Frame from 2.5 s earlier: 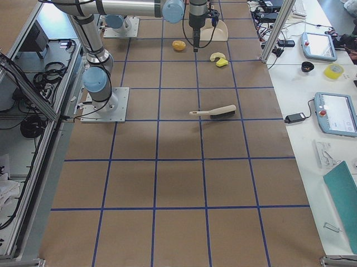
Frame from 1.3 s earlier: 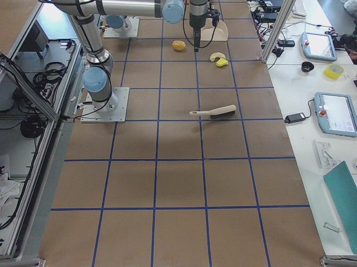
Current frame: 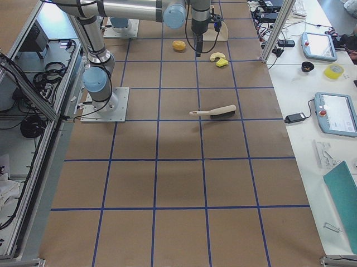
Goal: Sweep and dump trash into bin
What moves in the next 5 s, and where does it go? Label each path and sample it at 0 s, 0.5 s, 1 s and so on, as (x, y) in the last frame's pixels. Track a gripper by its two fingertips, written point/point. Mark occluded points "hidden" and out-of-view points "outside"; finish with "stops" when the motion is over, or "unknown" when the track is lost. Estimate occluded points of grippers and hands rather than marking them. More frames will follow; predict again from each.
beige dustpan: (212, 28) (212, 28) (212, 28) (212, 28) (212, 28) (212, 28) (214, 27) (216, 26) (219, 25) (222, 26) (219, 33)
robot's left gripper: outside outside outside (209, 8)/(220, 9) (206, 10)/(217, 11) (207, 11)/(216, 12) (210, 14)/(214, 14) (211, 13)/(215, 13) (215, 9)/(219, 9) (217, 10)/(221, 10) (215, 17)/(219, 17)
robot's right gripper: (198, 46)/(199, 58) (200, 65)/(201, 77) (198, 83)/(201, 95) (197, 101)/(203, 113) (195, 107)/(201, 119) (194, 108)/(200, 120) (195, 108)/(200, 119) (195, 108)/(200, 120) (194, 110)/(198, 120) (196, 112)/(199, 119) (197, 113)/(198, 117)

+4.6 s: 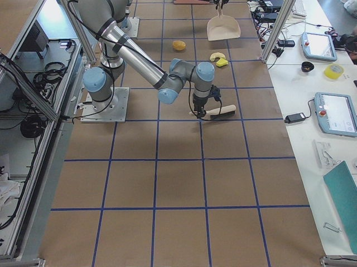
beige hand brush with black bristles: (216, 112) (216, 111) (218, 101) (221, 88) (220, 78) (218, 69) (214, 65) (213, 61) (214, 58) stops
beige dustpan: (223, 26) (218, 35) (219, 39) (220, 41) (220, 43) (220, 44) (219, 45) (217, 47) (215, 48) (213, 46) (211, 37)
yellow sponge piece: (222, 63) (222, 63) (222, 63) (222, 63) (222, 63) (222, 63) (221, 61) (220, 59) (219, 55) (217, 50) (214, 40)
pale curved peel piece: (217, 56) (217, 56) (217, 56) (217, 56) (217, 56) (217, 56) (217, 56) (216, 54) (215, 51) (213, 46) (210, 37)
robot's left gripper: (217, 11)/(221, 11) (214, 19)/(219, 19) (214, 21)/(218, 22) (214, 23)/(218, 24) (214, 26)/(218, 26) (214, 26)/(218, 27) (214, 27)/(218, 27) (214, 28)/(218, 28) (213, 33)/(217, 33) (214, 33)/(218, 33) (211, 23)/(215, 24)
robot's right gripper: (196, 112)/(199, 119) (197, 114)/(198, 117) (199, 112)/(200, 115) (203, 92)/(204, 95) (200, 74)/(200, 77) (200, 65)/(200, 68) (198, 61)/(198, 64) (193, 54)/(193, 57) (194, 50)/(194, 53) (195, 52)/(196, 54) (196, 53)/(196, 56)

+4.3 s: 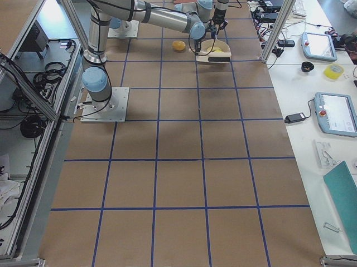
beige hand brush with black bristles: (214, 56) (214, 57) (214, 57) (206, 57) (195, 56) (187, 55) (181, 55) (176, 53) (174, 50) (176, 46) (178, 42)
beige dustpan: (214, 50) (211, 40) (209, 30) (202, 26) (192, 24) (186, 26) (184, 30) (182, 33) (181, 35) (182, 37) (182, 39)
yellow sponge piece: (218, 53) (215, 43) (212, 33) (204, 30) (195, 28) (189, 29) (187, 33) (185, 36) (185, 37) hidden hidden
pale curved peel piece: (214, 50) (211, 40) (209, 30) (201, 26) (192, 24) (186, 25) (184, 29) (182, 31) (182, 33) (182, 35) (183, 37)
robot's left gripper: (213, 34)/(217, 35) (213, 27)/(217, 27) (207, 15)/(212, 16) (199, 7)/(204, 8) (191, 6)/(195, 7) (186, 8)/(190, 9) (184, 12)/(188, 13) (181, 16)/(185, 16) (181, 17)/(185, 18) (182, 21)/(186, 21) (183, 24)/(187, 25)
robot's right gripper: (196, 53)/(196, 55) (195, 52)/(196, 55) (196, 54)/(196, 57) (188, 52)/(188, 54) (176, 52)/(176, 54) (168, 48)/(167, 51) (163, 50)/(163, 52) (159, 48)/(159, 50) (157, 45)/(156, 47) (158, 39)/(158, 42) (162, 37)/(161, 39)

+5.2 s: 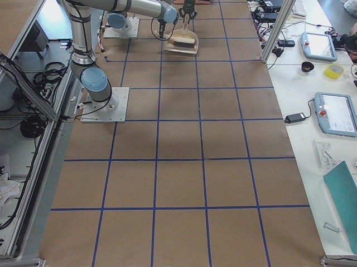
beige hand brush with black bristles: (178, 40) (183, 42) (188, 43) (192, 45) (204, 62) (216, 81) (220, 100) (220, 109) (218, 110) stops
beige dustpan: (182, 40) (186, 34) (190, 28) (194, 22) (198, 13) (202, 3) hidden hidden hidden hidden hidden
orange potato-like lump: (178, 39) (181, 34) (183, 29) (186, 23) hidden hidden hidden hidden hidden hidden hidden
pale curved peel piece: (184, 37) (187, 32) (191, 27) (194, 23) hidden hidden hidden hidden hidden hidden hidden
robot's left gripper: (185, 24)/(189, 25) (186, 23)/(190, 24) (188, 21)/(192, 22) (192, 10)/(196, 11) outside/(200, 0) outside outside outside outside outside outside
robot's right gripper: (162, 36)/(161, 38) (159, 33)/(159, 36) (161, 35)/(160, 37) (173, 41)/(173, 44) (191, 53)/(191, 56) (199, 76)/(200, 79) (201, 99)/(201, 102) (198, 107)/(198, 111) stops

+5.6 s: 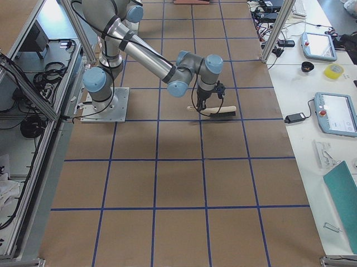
beige dustpan: hidden hidden hidden hidden hidden hidden hidden (219, 13) (216, 20) (214, 26) (213, 27)
robot's left gripper: outside outside outside outside outside outside outside (215, 1)/(219, 1) (213, 10)/(217, 10) (210, 12)/(214, 12) (206, 14)/(210, 14)
robot's right gripper: (198, 107)/(199, 111) (199, 105)/(200, 112) (206, 96)/(207, 106) (206, 77)/(207, 88) (202, 58)/(204, 70) (197, 46)/(198, 58) (194, 41)/(194, 52) stops

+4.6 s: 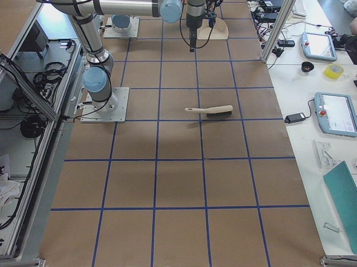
robot's left gripper: (209, 12)/(213, 13) (206, 15)/(210, 15) (207, 13)/(210, 13) (205, 12)/(212, 12) (205, 10)/(213, 10) (208, 2)/(219, 2) outside outside outside outside outside

